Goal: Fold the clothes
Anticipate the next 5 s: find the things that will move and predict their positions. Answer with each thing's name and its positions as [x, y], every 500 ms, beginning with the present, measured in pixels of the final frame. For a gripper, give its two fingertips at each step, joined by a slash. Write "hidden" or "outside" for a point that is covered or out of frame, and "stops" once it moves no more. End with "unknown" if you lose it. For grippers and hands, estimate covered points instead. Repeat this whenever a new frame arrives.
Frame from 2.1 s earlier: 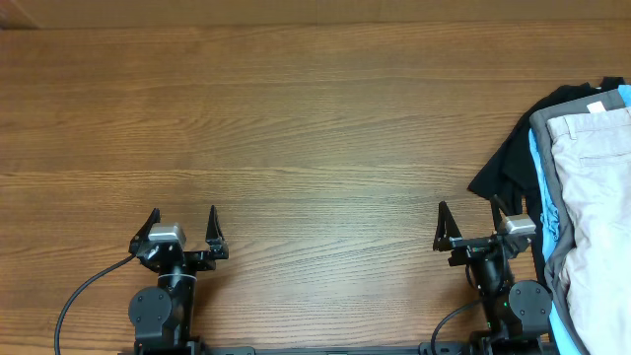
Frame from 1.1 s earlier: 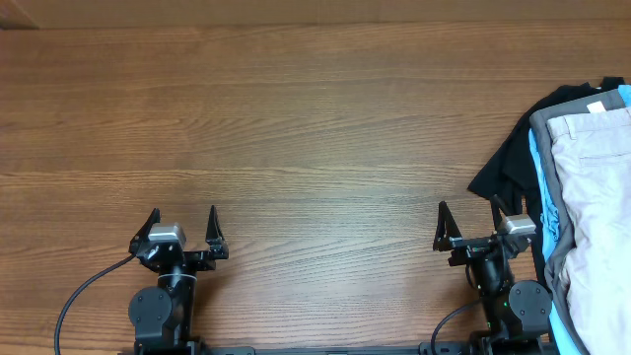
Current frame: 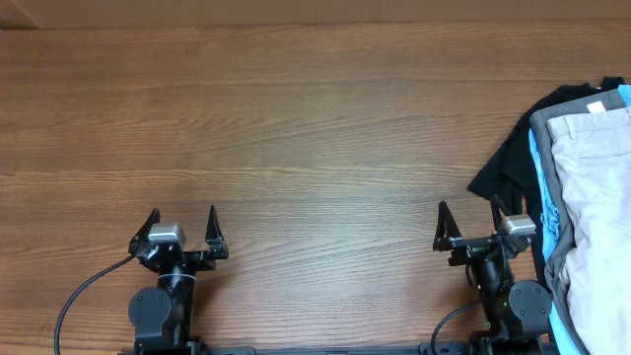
robot's right gripper: [441, 204]/[491, 198] [441, 204]/[491, 198] [441, 204]/[491, 198] [442, 204]/[492, 197] [444, 202]/[496, 187] [511, 175]/[583, 162] [544, 66]/[625, 75] [556, 91]/[620, 98] [571, 117]/[610, 128] [553, 128]/[591, 138] [557, 142]/[594, 156]

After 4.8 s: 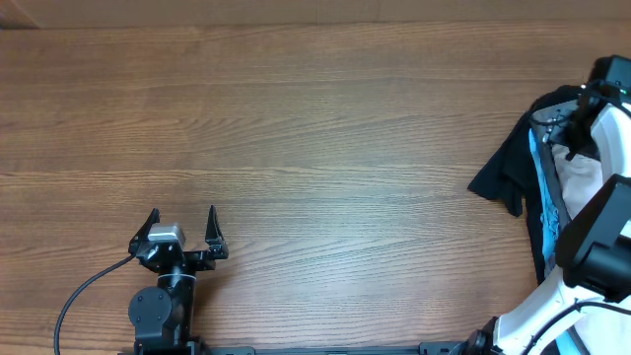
beige shorts: [606, 233] [606, 233] [606, 233] [608, 233] [568, 200] [470, 193] [378, 210] [360, 212] stops
robot's right gripper: [557, 140]/[595, 151] [549, 141]/[589, 154] [550, 146]/[577, 154] [567, 141]/[569, 142] [507, 98]/[508, 99] [366, 113]/[370, 113] [264, 183]/[272, 177] [295, 170]/[331, 156] [376, 167]/[417, 169] [375, 189]/[414, 193] [368, 170]/[405, 172]

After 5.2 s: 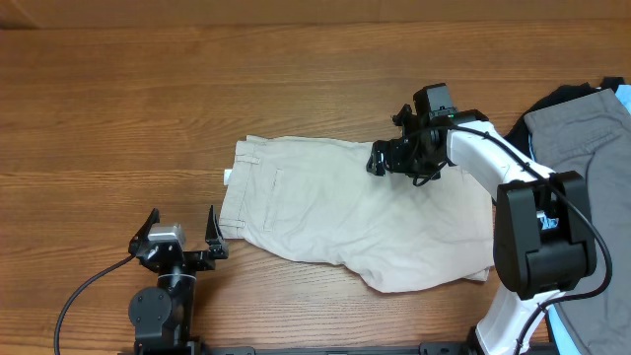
robot's left gripper: [158, 212]/[210, 207] [158, 212]/[210, 207] [158, 212]/[210, 207] [158, 212]/[210, 207] [158, 212]/[210, 207] [158, 212]/[210, 207] [158, 212]/[210, 207] [158, 212]/[210, 207] [157, 210]/[209, 206] [148, 180]/[212, 190] [195, 112]/[242, 121]
robot's right gripper: [367, 170]/[405, 172] [371, 183]/[415, 184] [379, 205]/[379, 205] [374, 203]/[374, 203] [368, 201]/[368, 201] [360, 189]/[360, 189] [359, 155]/[359, 155] [385, 145]/[425, 147] [381, 137]/[425, 139] [379, 130]/[422, 131] [380, 130]/[423, 131]

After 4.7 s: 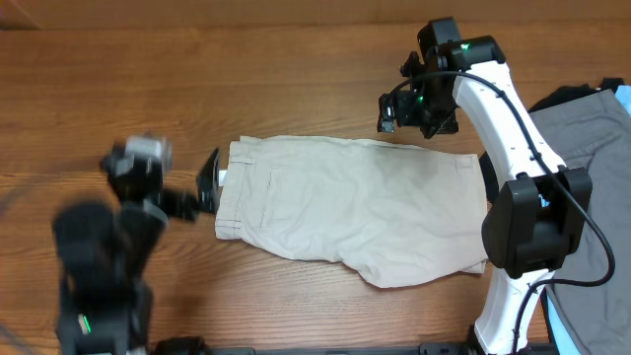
beige shorts: [356, 207] [356, 207] [356, 207] [356, 207] [356, 207] [356, 209] [357, 211] [358, 211] [358, 211] [352, 207] [335, 178]
robot's left gripper: [154, 133]/[216, 146] [209, 120]/[251, 123] [234, 152]/[255, 152] [228, 146]/[253, 147] [248, 147]/[251, 147] [250, 155]/[250, 155] [263, 164]/[264, 164] [288, 181]/[288, 181] [284, 179]/[285, 179] [278, 175]/[278, 175] [258, 149]/[259, 149]
robot's right gripper: [380, 130]/[423, 131] [380, 130]/[423, 131] [380, 130]/[423, 131] [380, 130]/[423, 131] [380, 130]/[423, 131] [380, 130]/[423, 131] [380, 130]/[423, 131] [396, 138]/[408, 139] [390, 181]/[390, 181] [376, 194]/[376, 194] [367, 167]/[376, 168]

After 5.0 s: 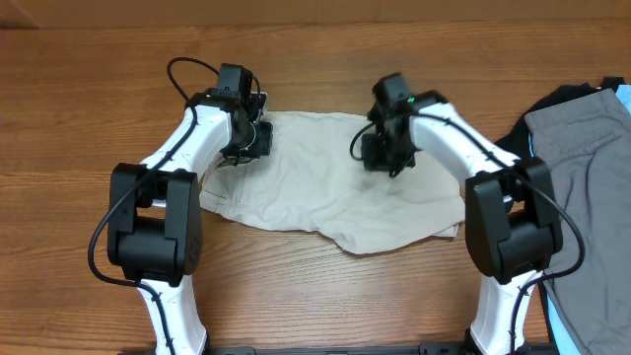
beige shorts: [335, 178] [335, 178] [334, 178] [333, 177] [332, 177] [332, 177] [331, 177] [329, 178] [328, 178] [328, 178] [321, 180]
robot's left gripper: [258, 149]/[259, 149] [255, 149]/[260, 149] [252, 148]/[261, 149] [251, 148]/[261, 149] [250, 148]/[261, 149] [250, 148]/[262, 149] [249, 148]/[261, 149] [244, 151]/[244, 151] [241, 137]/[241, 137] [272, 186]/[272, 186] [277, 217]/[277, 217]
robot's right gripper: [367, 167]/[376, 168] [446, 108]/[467, 110] [434, 114]/[454, 107] [424, 117]/[443, 108] [417, 125]/[435, 116] [412, 133]/[426, 128] [419, 136]/[428, 132] [421, 130]/[422, 130] [433, 149]/[433, 149] [425, 212]/[426, 212] [417, 232]/[417, 232]

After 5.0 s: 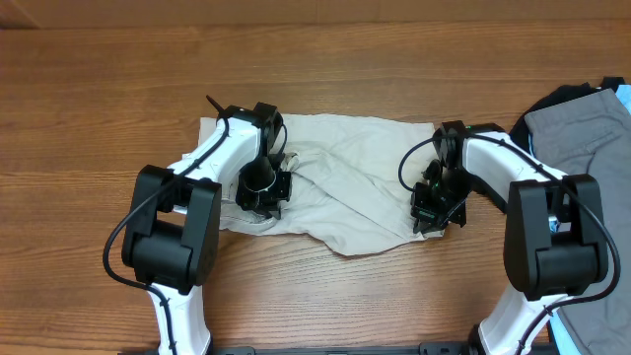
beige shorts: [321, 180] [313, 144] [306, 118] [307, 132] [305, 151] [296, 152] [299, 119] [300, 121] [301, 133] [301, 157] [300, 183]
robot's left gripper: [277, 217]/[277, 217] [275, 167]/[275, 167] [256, 146]/[256, 146] [229, 137]/[229, 137] [216, 194]/[217, 194] [236, 226]/[236, 226] [233, 160]/[234, 160] [224, 179]/[224, 179] [219, 191]/[219, 191] [220, 229]/[221, 229] [226, 293]/[238, 288]
robot's right gripper: [417, 232]/[417, 232] [408, 190]/[408, 190] [404, 160]/[404, 160] [421, 175]/[421, 175] [427, 212]/[427, 212] [420, 201]/[420, 201] [411, 167]/[411, 167] [418, 197]/[419, 197] [420, 201]/[420, 201] [437, 201]/[437, 201] [445, 249]/[455, 252]

